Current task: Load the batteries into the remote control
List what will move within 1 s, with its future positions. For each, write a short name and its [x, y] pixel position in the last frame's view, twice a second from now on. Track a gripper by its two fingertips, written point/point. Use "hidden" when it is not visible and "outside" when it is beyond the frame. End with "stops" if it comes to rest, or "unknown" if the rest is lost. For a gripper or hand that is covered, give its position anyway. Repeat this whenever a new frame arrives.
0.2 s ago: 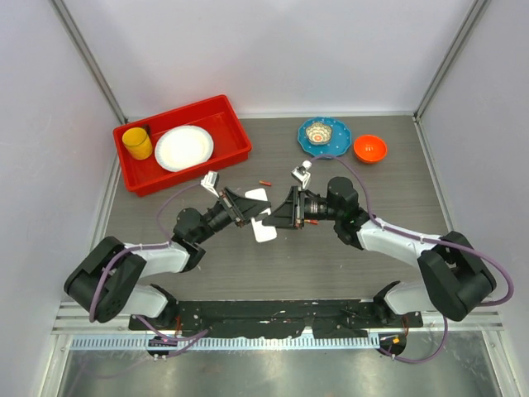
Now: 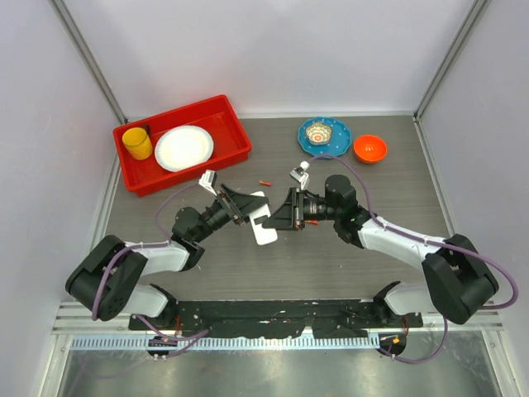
white remote control: [262, 218] [319, 176] [356, 191]
robot's left gripper: [267, 202]/[266, 197] [225, 181]/[231, 169] [212, 209]/[229, 197]
robot's right gripper: [264, 225]/[265, 226] [317, 182]/[324, 182] [359, 200]/[364, 198]

